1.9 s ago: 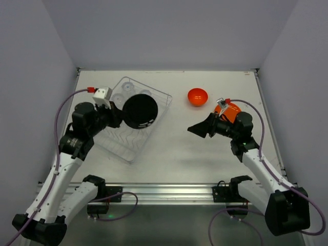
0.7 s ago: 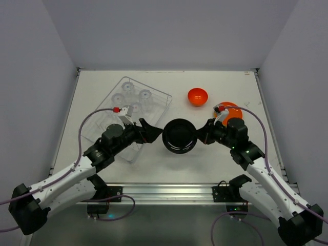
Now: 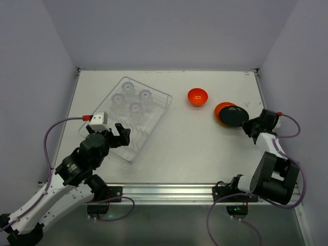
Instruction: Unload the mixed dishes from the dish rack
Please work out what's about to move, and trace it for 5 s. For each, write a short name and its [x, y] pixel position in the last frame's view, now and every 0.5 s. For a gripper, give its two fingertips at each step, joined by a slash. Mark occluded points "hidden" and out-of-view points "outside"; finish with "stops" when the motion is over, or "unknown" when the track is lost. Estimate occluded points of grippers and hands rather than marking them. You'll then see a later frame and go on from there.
clear glass tumbler: [136, 112] [136, 112] [136, 112] [136, 112] [136, 112] [136, 112] [136, 112] [136, 112] [140, 105] [159, 115] [175, 123]
robot's left gripper: [110, 130]/[129, 129] [110, 131]/[129, 131] [111, 131]/[130, 131] [96, 128]/[115, 124] [110, 117]/[130, 117] [120, 107]/[138, 109] [128, 108]/[144, 110] [130, 109]/[142, 110] [128, 96]/[141, 98] [150, 113]/[157, 116] [168, 122]/[172, 122]
robot's right gripper: [242, 124]/[242, 124] [243, 118]/[244, 121] [235, 114]/[241, 123] [216, 110]/[232, 114] [210, 120]/[225, 122] [206, 126]/[220, 124] [204, 128]/[217, 125] [203, 128]/[216, 125] [202, 128]/[214, 125] [189, 137]/[193, 130] [182, 133]/[183, 125]

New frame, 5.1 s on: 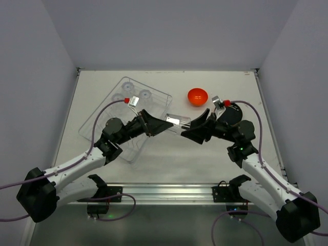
clear glass tumbler: [177, 124] [179, 119] [188, 107] [184, 126] stops
clear glass tumbler: [119, 104] [119, 104] [119, 104] [119, 104] [119, 104] [119, 104] [119, 104] [119, 104] [119, 104] [119, 104] [118, 97]
robot's left gripper: [169, 123]/[172, 123] [162, 115]/[172, 114] [100, 122]/[121, 118] [92, 129]/[114, 126] [98, 128]/[119, 126] [99, 106]/[119, 101] [111, 100]/[128, 97] [110, 102]/[126, 99] [113, 103]/[125, 100] [114, 105]/[127, 102] [113, 101]/[125, 99]
robot's right gripper: [181, 133]/[182, 126] [181, 125]/[181, 125] [184, 109]/[184, 109] [177, 129]/[178, 129] [173, 128]/[181, 124] [180, 124]/[197, 118] [179, 124]/[196, 118] stops

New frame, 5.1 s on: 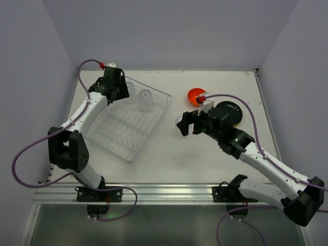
clear glass tumbler: [118, 95] hidden [163, 119] [171, 126] [172, 123] [191, 121] [205, 124] stops
robot's left gripper: [113, 97]/[125, 95] [144, 105]/[153, 107] [158, 122]/[159, 125] [167, 130]/[167, 132] [169, 130]/[168, 132] [139, 121]/[151, 120] [113, 127]/[131, 127] [114, 130]/[133, 131] [114, 129]/[133, 129] [115, 96]/[133, 92] [122, 89]/[138, 85]
robot's right gripper: [178, 124]/[194, 118] [172, 131]/[185, 122] [173, 143]/[176, 128] [173, 139]/[174, 126] [176, 130]/[176, 130] [200, 113]/[200, 113] [204, 121]/[205, 121] [198, 122]/[199, 122] [197, 121]/[204, 121] [205, 116]/[223, 113] [197, 126]/[213, 122]

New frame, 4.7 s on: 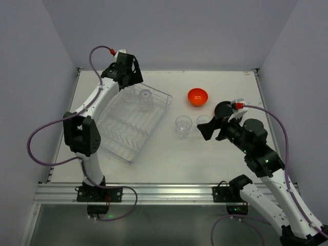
clear glass tumbler: [128, 92] [128, 92] [128, 92] hidden [162, 121] [166, 123] [173, 123] [180, 133] [184, 150] stops
robot's left gripper: [121, 85]/[138, 80] [121, 91]/[137, 87] [122, 92]/[133, 89] [118, 81]/[131, 77] [145, 106]/[151, 103] [164, 128]/[165, 122] [158, 126]/[161, 118] [105, 122]/[123, 114] [99, 128]/[120, 123] [108, 122]/[128, 119] [136, 91]/[153, 91]
robot's right gripper: [198, 125]/[214, 121] [198, 126]/[213, 121] [197, 127]/[212, 121] [196, 127]/[210, 122] [184, 131]/[191, 123] [176, 137]/[176, 129] [176, 134]/[176, 133] [173, 138]/[173, 138] [177, 153]/[178, 153] [173, 145]/[189, 134] [187, 130]/[204, 125]

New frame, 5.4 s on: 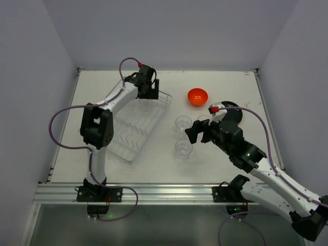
clear glass tumbler: [146, 100] [146, 100] [169, 99] [180, 120] [180, 124] [182, 124] [198, 126] [212, 140] [209, 146] [207, 147] [207, 149]
robot's left gripper: [138, 97]/[154, 98] [138, 100]/[150, 100] [159, 101]/[171, 103] [175, 124]/[177, 125] [177, 126]/[177, 127] [177, 127]/[176, 128] [146, 112]/[156, 113] [108, 125]/[128, 122] [85, 133]/[106, 128] [86, 131]/[107, 126] [89, 124]/[110, 117]
robot's right gripper: [186, 130]/[202, 124] [185, 131]/[201, 125] [178, 142]/[188, 134] [190, 144]/[195, 131] [185, 139]/[188, 131] [183, 133]/[183, 132] [197, 130]/[198, 130] [204, 143]/[205, 143] [200, 146]/[201, 146] [200, 147]/[200, 147] [194, 149]/[205, 147]

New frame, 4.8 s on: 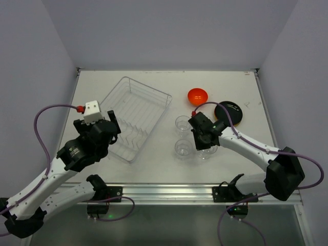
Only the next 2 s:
clear glass tumbler: [183, 150] [177, 151] stops
robot's left gripper: [90, 126]/[111, 120] [85, 120]/[105, 112] [67, 122]/[88, 114] [55, 131]/[78, 123] [58, 132]/[81, 126]
robot's right gripper: [199, 148]/[201, 148] [198, 132]/[218, 130] [222, 119]/[244, 120] [250, 129]/[273, 131] [246, 132]/[269, 134]

